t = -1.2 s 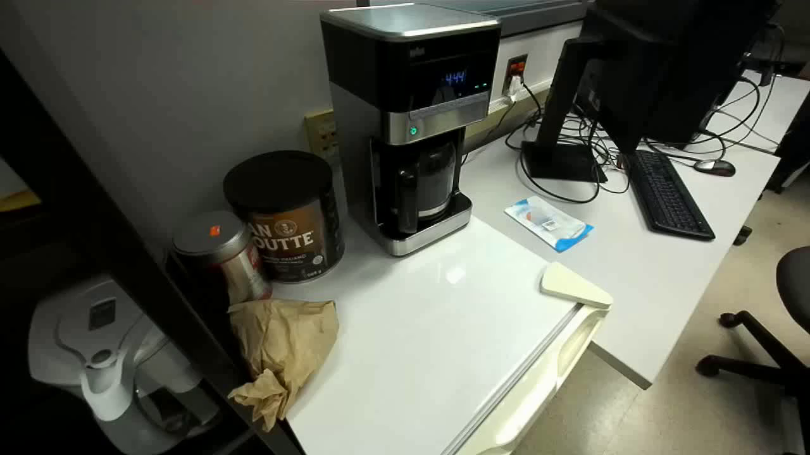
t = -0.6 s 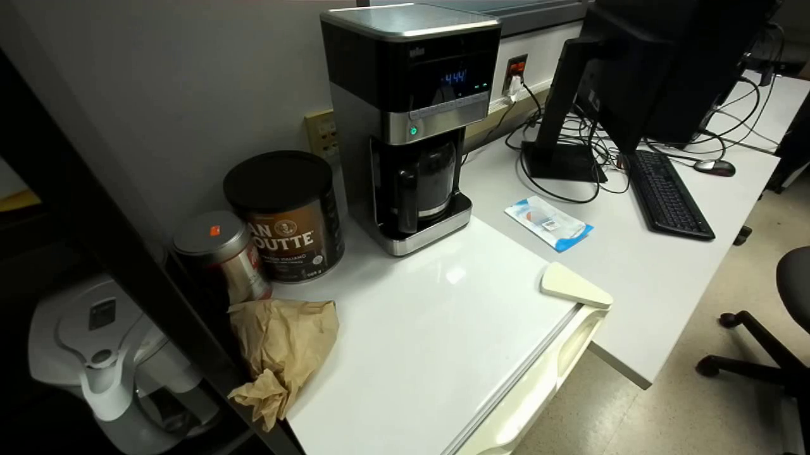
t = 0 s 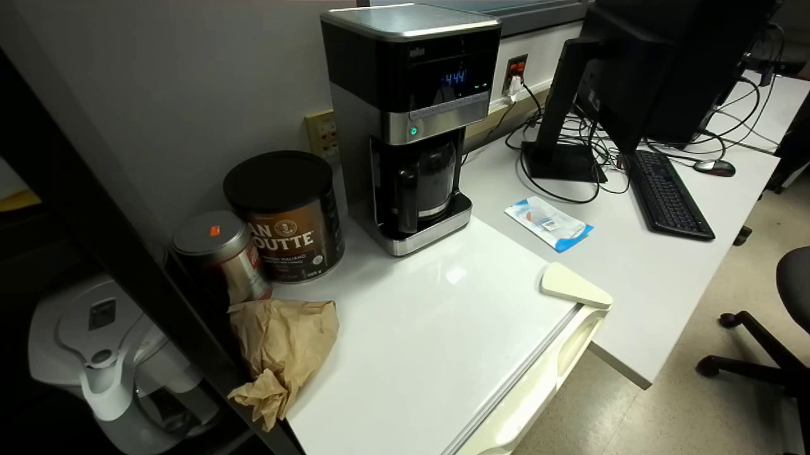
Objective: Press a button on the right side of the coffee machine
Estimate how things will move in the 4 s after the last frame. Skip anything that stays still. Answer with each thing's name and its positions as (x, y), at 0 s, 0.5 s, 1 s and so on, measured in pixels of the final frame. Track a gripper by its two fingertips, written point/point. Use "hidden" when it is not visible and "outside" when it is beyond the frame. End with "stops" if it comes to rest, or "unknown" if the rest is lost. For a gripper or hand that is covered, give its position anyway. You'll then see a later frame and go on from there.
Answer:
gripper: outside outside (767, 70)/(766, 71) (660, 63)/(660, 64) (566, 100)/(566, 101) (527, 95)/(526, 96) (497, 100)/(496, 101) (486, 98)/(485, 98) (482, 105)/(482, 106)

